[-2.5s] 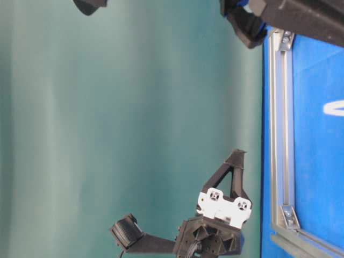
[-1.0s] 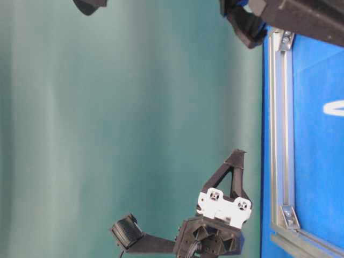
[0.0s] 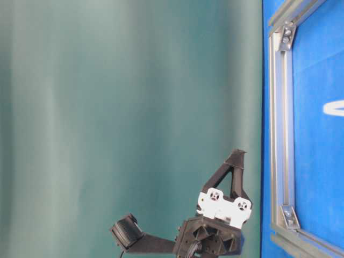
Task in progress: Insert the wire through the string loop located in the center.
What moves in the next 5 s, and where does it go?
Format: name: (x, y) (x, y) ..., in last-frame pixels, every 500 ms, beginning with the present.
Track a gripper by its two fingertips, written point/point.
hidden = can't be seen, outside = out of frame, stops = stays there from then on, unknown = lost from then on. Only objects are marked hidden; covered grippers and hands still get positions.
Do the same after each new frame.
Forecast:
black USB wire: hidden (336, 57) (335, 58) (335, 58) (336, 58) (336, 58) (337, 58) (339, 63) (341, 95) (342, 126) (342, 140)
left gripper: (241, 150)/(239, 150) (241, 150)/(239, 150) (241, 150)/(239, 150) (241, 150)/(239, 150) (241, 150)/(239, 150) (241, 150)/(239, 150) (241, 150)/(239, 150) (241, 150)/(239, 150) (241, 150)/(239, 150) (241, 150)/(239, 150) (248, 147)/(245, 146)
right gripper: outside (330, 12)/(336, 10) (329, 13)/(336, 11) (329, 14)/(336, 12) (329, 14)/(336, 12) (329, 14)/(336, 12) (330, 14)/(337, 12) (335, 22)/(341, 20) (338, 53)/(343, 52) (341, 84)/(343, 83) (342, 97)/(343, 97)

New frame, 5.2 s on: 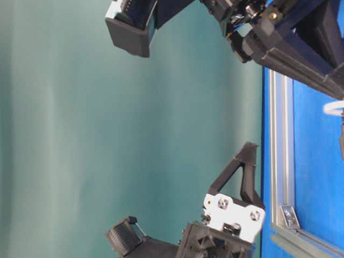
left gripper: (253, 145)/(250, 144) (292, 140)/(287, 138) (297, 137)/(291, 135) (311, 140)/(296, 138) (329, 144)/(303, 141) (343, 153)/(331, 146) (343, 153)/(333, 146) (343, 154)/(334, 147) (343, 155)/(336, 148) (343, 154)/(338, 148) (343, 152)/(341, 147)

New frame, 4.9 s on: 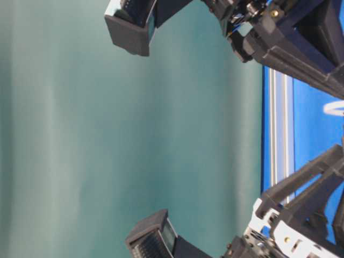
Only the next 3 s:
black USB wire: (343, 138) (342, 138) (341, 126) (342, 184) (343, 228) (339, 229) hidden
left gripper: (343, 152)/(340, 147) (343, 149)/(343, 148) (343, 148)/(343, 147) (343, 198)/(343, 196) outside outside outside
right gripper: (343, 97)/(343, 97) (343, 97)/(343, 97) (337, 98)/(343, 78) (338, 99)/(343, 76) (341, 99)/(343, 72) (343, 97)/(343, 67) (343, 95)/(343, 64)

